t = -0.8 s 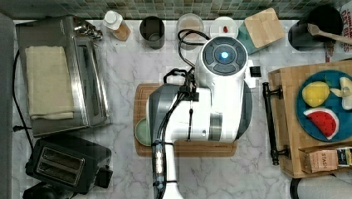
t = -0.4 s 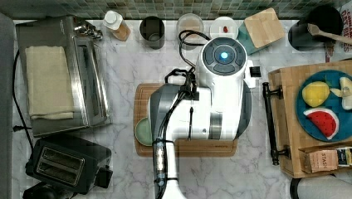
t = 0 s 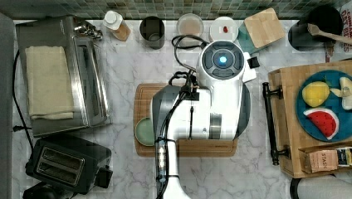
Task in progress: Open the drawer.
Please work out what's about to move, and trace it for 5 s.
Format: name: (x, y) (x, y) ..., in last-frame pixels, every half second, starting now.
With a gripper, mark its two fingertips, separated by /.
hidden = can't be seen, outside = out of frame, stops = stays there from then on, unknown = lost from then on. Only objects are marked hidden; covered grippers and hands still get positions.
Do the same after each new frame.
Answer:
wooden drawer with black handle: (311, 120) (311, 120) (311, 120) (311, 120) (311, 120) (311, 120) (311, 120) (311, 120) (311, 120) (306, 121) (277, 125)
gripper: (225, 94)/(200, 82) (237, 99)/(210, 99) (266, 116)/(240, 118) (284, 126)/(258, 126) (284, 114)/(257, 113) (277, 117)/(251, 118) (276, 128)/(253, 128) (275, 126)/(252, 125) (274, 125)/(251, 124) (269, 125)/(246, 123) (236, 124)/(214, 120)

